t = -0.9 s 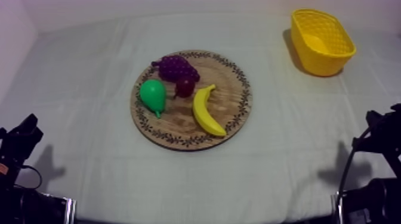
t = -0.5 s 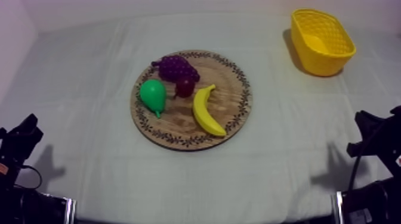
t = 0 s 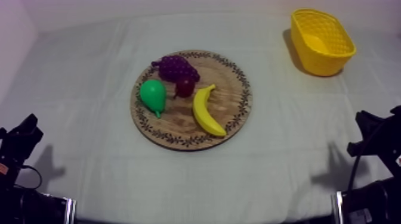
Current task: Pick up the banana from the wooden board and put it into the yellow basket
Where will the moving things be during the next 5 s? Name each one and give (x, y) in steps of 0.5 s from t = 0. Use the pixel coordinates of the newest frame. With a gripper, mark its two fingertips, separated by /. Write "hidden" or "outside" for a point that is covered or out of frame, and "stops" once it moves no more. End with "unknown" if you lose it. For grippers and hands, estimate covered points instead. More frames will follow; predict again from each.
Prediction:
robot's right gripper: (358, 115)/(360, 115) (360, 112)/(363, 111) (368, 78)/(371, 78) (350, 33)/(353, 32) (285, 75)/(289, 73) (251, 121)/(269, 107) (240, 126)/(270, 97) (225, 111)/(252, 88) (204, 121)/(229, 100) (193, 119)/(218, 103) (193, 116)/(216, 102)

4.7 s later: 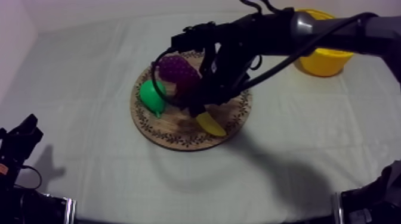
yellow toy banana: (205, 113) (206, 112) (208, 110) (214, 100) (243, 47) (299, 24) (333, 33) (324, 40) (322, 47) stops
robot's right gripper: (192, 114)/(217, 100) (194, 119)/(217, 106) (200, 119)/(213, 111) (203, 115)/(213, 108) (233, 45)/(245, 42) (295, 20)/(305, 21) (324, 29)/(333, 31) (315, 38)/(325, 39) (320, 32)/(332, 35) (355, 37)/(356, 37) (362, 60)/(363, 60)

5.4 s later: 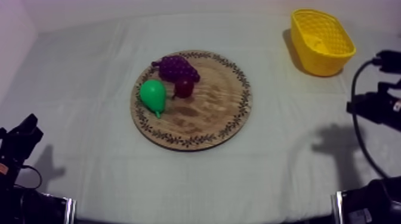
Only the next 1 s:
robot's right gripper: (356, 98)/(357, 98) (359, 120)/(359, 120) (365, 115)/(366, 115)

